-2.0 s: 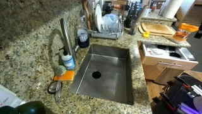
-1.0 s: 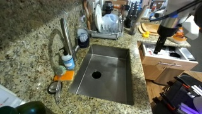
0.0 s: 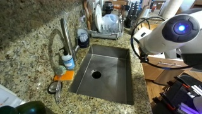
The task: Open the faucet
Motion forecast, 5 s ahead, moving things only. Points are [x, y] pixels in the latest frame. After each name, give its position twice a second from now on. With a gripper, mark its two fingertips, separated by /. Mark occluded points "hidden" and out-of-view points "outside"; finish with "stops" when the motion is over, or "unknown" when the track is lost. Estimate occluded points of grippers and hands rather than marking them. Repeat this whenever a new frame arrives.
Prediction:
gripper: [139, 45]/[140, 58] [135, 41]/[135, 54] [123, 46]/[127, 58] [122, 32]/[127, 43] [116, 31]/[120, 42] [108, 34]/[113, 43] [101, 33]/[105, 43] [84, 29]/[88, 42] [84, 29]/[90, 42] [92, 33]/[98, 43] [87, 26]/[92, 37]

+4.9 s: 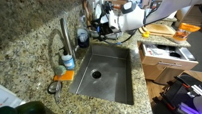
gripper: [87, 27]/[93, 38] [85, 26]/[90, 37] [87, 32]/[91, 41] [82, 37]/[88, 46] [80, 36]/[86, 44] [79, 35]/[84, 42] [75, 33]/[80, 43] [74, 28]/[78, 39] [74, 30]/[78, 41] [74, 33]/[78, 44] [73, 27]/[77, 38]

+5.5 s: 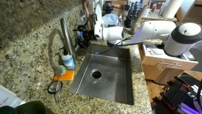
gripper: [73, 31]/[77, 42] [73, 34]/[77, 44] [73, 34]/[78, 43] [71, 28]/[75, 40] [73, 29]/[76, 40] [75, 24]/[78, 35] [74, 23]/[77, 35] [70, 28]/[73, 41] [73, 31]/[77, 42] [72, 23]/[75, 35] [73, 26]/[76, 38]

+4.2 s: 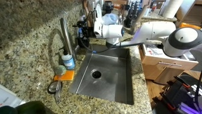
gripper: [73, 27]/[76, 38] [72, 23]/[75, 35] [75, 30]/[79, 40] [76, 32]/[79, 42] [68, 38]/[72, 50] [70, 38]/[75, 48] [69, 32]/[74, 42] [72, 20]/[76, 31] [81, 1]/[83, 14] [80, 1]/[82, 14] [78, 3]/[79, 17]

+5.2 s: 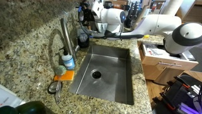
gripper: [76, 7]/[78, 20] [75, 7]/[77, 20] [67, 18]/[69, 32] [71, 20]/[73, 33] [71, 19]/[73, 32] [71, 20]/[72, 33] [72, 24]/[73, 37] [73, 25]/[74, 37] [73, 25]/[74, 37] [74, 26]/[75, 37] [74, 29]/[77, 40]

